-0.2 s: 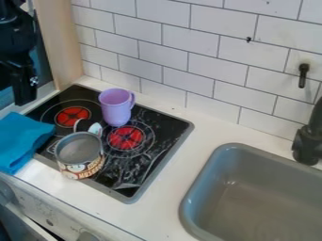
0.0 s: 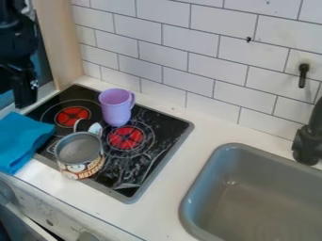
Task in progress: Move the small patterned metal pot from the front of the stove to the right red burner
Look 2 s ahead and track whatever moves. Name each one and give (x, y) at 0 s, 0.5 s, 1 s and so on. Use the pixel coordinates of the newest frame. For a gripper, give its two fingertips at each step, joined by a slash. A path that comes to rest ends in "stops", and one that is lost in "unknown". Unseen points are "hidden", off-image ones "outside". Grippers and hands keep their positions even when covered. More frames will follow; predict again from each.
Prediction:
small patterned metal pot: (80, 155) (80, 155) (83, 155) (108, 148) (122, 143)
black robot gripper: (25, 107)/(2, 93) (38, 135)/(17, 120) (47, 149)/(29, 134) (84, 162)/(66, 145) (107, 170)/(88, 151)

